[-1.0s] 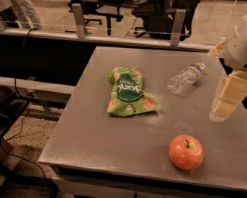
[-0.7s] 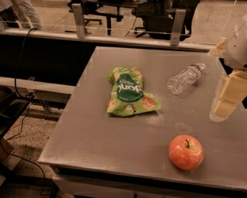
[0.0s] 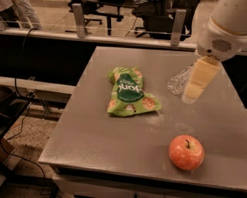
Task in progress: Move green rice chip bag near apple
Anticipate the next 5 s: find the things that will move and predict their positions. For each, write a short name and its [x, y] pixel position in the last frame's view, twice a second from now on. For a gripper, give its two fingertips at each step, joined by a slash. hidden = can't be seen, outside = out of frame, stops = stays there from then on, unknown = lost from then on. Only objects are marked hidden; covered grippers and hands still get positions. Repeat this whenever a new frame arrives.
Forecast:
robot gripper: [188, 101]/[197, 53] [165, 92]/[186, 56] [144, 88]/[176, 60] [130, 86]/[166, 63] [116, 85]/[156, 66] [110, 88]/[151, 70] [108, 93]/[150, 75] [112, 96]/[148, 79] [118, 97]/[140, 85] [121, 96]/[138, 87] [125, 95]/[137, 86]

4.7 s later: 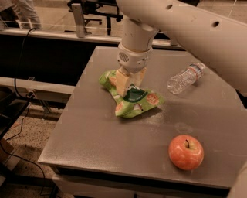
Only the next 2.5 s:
green rice chip bag: [131, 95] [131, 95] [133, 97] [136, 101] [138, 105] [141, 118]
robot gripper: [122, 96]/[137, 87] [126, 94]/[137, 85] [130, 94]/[139, 86] [133, 97]/[142, 88] [136, 101]/[145, 92] [134, 106]/[146, 97]

